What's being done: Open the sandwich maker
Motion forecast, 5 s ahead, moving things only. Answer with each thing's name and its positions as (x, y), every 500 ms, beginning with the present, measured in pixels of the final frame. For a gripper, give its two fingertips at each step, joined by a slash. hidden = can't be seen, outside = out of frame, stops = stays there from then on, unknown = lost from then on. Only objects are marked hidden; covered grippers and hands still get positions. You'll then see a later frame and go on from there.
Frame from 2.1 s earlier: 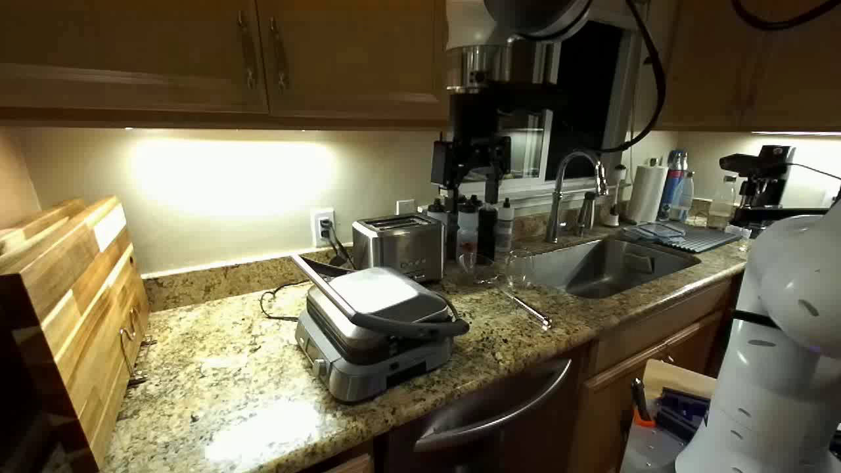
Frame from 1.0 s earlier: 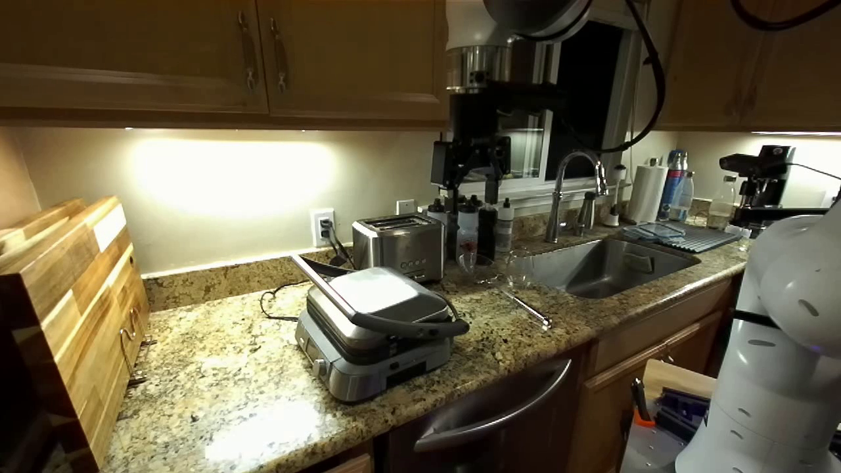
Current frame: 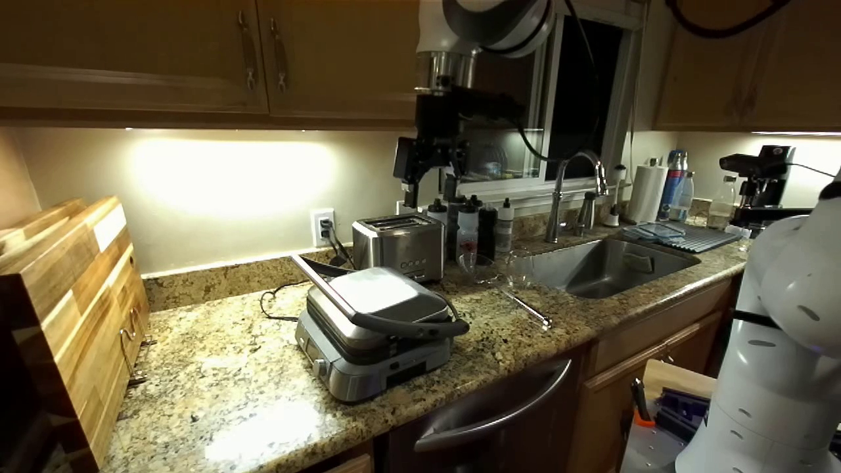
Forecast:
gripper: (447, 199)/(413, 205) (416, 214)/(380, 220) (413, 215)/(377, 221) (391, 232)/(353, 239) (363, 248)/(322, 259) (361, 250)/(320, 261) (351, 261)/(309, 272) (340, 274)/(300, 285) (326, 282)/(306, 288) (325, 284)/(314, 287) (327, 280)/(316, 283)

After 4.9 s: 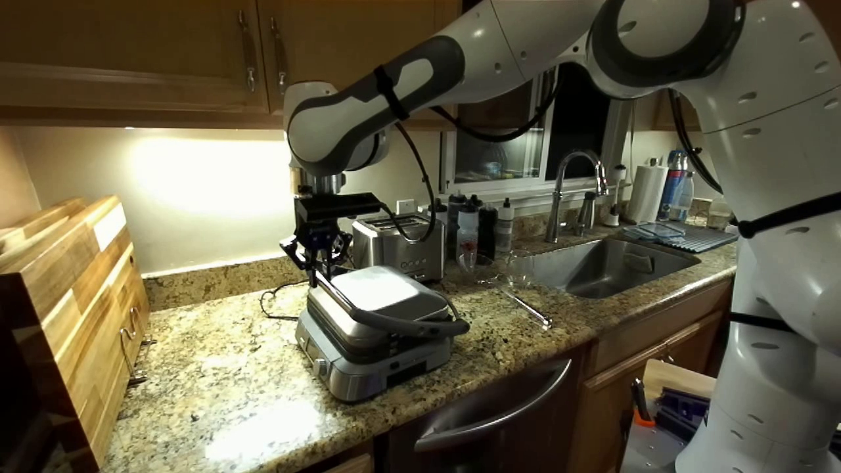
silver sandwich maker: (376, 330) (377, 326) (379, 318) (381, 313) (381, 313) (381, 312) (383, 308) (386, 304) (394, 303) (402, 305) (407, 307)
gripper: (326, 282)/(316, 284) (336, 260)/(325, 262) (354, 234)/(343, 236) (374, 215)/(364, 217) (371, 217)/(360, 219) (370, 218)/(360, 220) (383, 208)/(373, 209) (419, 191)/(410, 193) (451, 189)/(442, 191) (476, 198)/(467, 200) (490, 210)/(482, 212)

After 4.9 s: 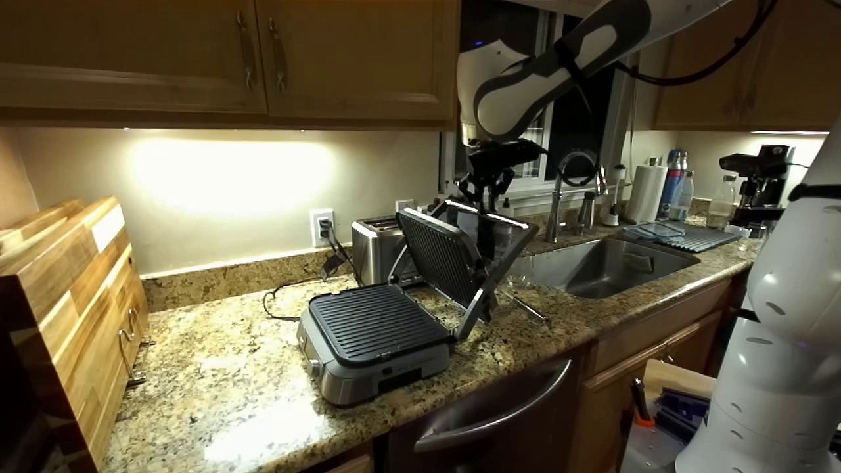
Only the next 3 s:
gripper: (490, 210)/(482, 212) (490, 209)/(480, 212) (499, 217)/(472, 224) (504, 210)/(470, 222) (504, 190)/(468, 201) (481, 188)/(442, 193) (477, 189)/(438, 194)

